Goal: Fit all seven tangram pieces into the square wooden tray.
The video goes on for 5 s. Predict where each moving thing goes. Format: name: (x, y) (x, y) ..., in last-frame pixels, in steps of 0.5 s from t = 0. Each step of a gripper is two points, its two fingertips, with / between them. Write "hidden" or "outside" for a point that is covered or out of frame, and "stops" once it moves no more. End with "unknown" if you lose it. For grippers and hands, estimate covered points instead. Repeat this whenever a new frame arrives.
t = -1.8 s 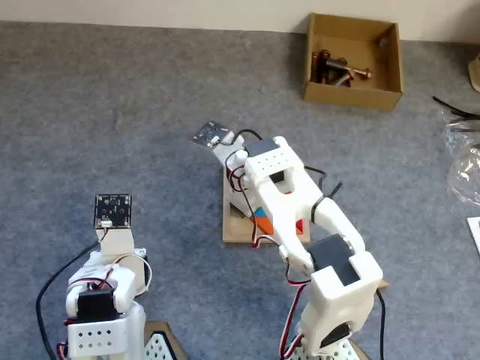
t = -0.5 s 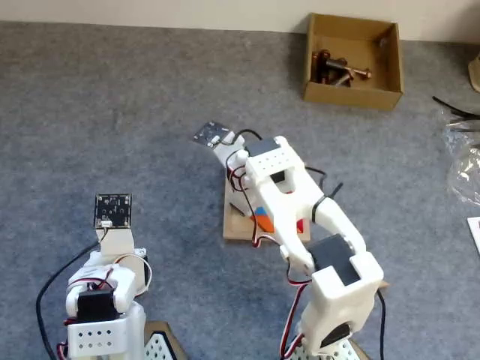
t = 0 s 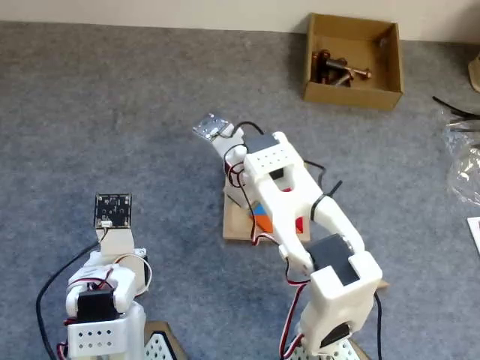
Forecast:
right gripper: (244, 203)/(263, 186) (237, 204)/(257, 186) (245, 187)/(265, 172) (298, 190)/(321, 180) (351, 193)/(377, 187) (355, 229)/(380, 226) (347, 244)/(372, 240) (341, 254)/(367, 247) (349, 259)/(377, 255) (346, 260)/(375, 257) (342, 260)/(371, 255)

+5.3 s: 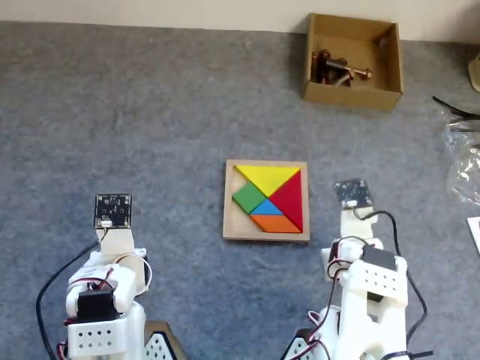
right gripper: (342, 260)/(370, 254) (341, 261)/(366, 254) (341, 261)/(363, 255) (339, 259)/(359, 253) (336, 256)/(356, 249) (336, 249)/(357, 242) (321, 238)/(341, 231) (295, 224)/(315, 216) (261, 216)/(279, 206) (246, 216)/(263, 206) (241, 214)/(258, 202)

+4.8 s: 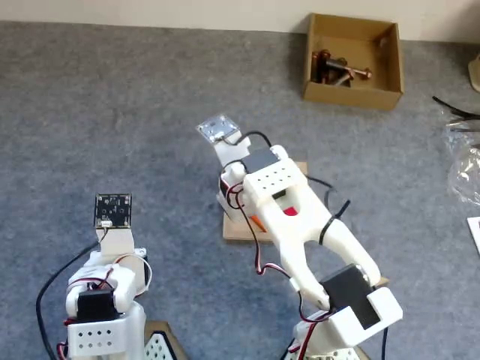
right gripper: (243, 214)/(260, 203) (237, 212)/(253, 200) (236, 218)/(253, 206) (235, 220)/(251, 208) (235, 223)/(252, 211) (235, 226)/(252, 214) (233, 227)/(250, 215) (232, 229)/(247, 216) (236, 225)/(252, 213) (236, 224)/(254, 211) (237, 223)/(255, 208)

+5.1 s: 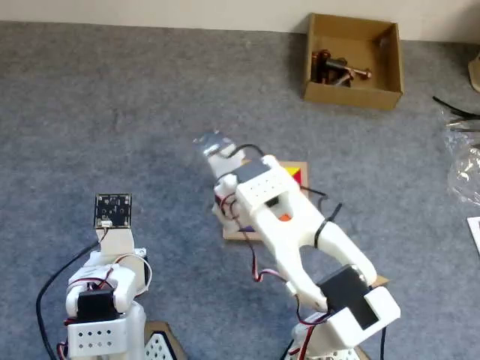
right gripper: (237, 223)/(256, 208) (293, 211)/(315, 202) (342, 237)/(364, 229) (374, 261)/(392, 248) (377, 278)/(392, 261) (377, 282)/(389, 263) (377, 286)/(385, 266) (373, 288)/(381, 267) (369, 289)/(376, 269) stops

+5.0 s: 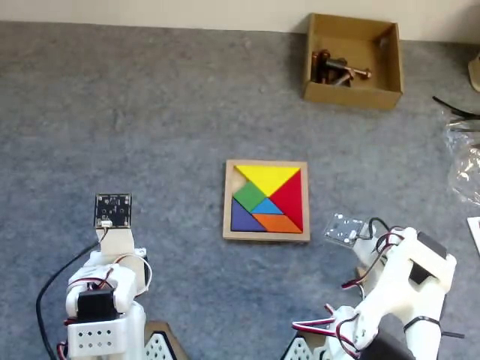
small tan triangle piece: (371, 280) (371, 280) hidden hidden hidden hidden hidden hidden hidden hidden (239, 176)
right gripper: (367, 288)/(376, 271) (366, 287)/(375, 272) (364, 285)/(374, 272) (352, 264)/(364, 254) (317, 235)/(330, 226) (281, 207)/(295, 198) (252, 179)/(265, 171) (247, 179)/(259, 170) (253, 177)/(266, 167) (251, 180)/(257, 167) (246, 184)/(245, 168)

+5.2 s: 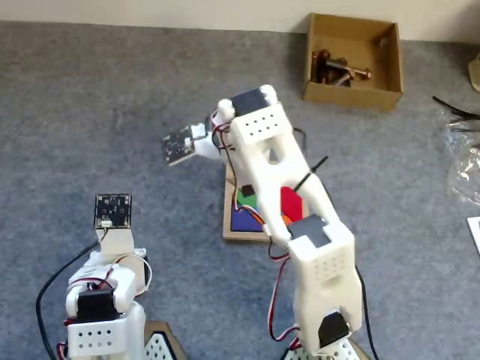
right gripper: (245, 185)/(240, 169) (245, 183)/(240, 167) (246, 180)/(241, 164) (246, 178)/(241, 162) (248, 180)/(239, 166) (248, 179)/(238, 163) (244, 175)/(241, 157) (236, 165)/(250, 150) (248, 147)/(271, 144) (257, 158)/(279, 160) (254, 155)/(276, 157)

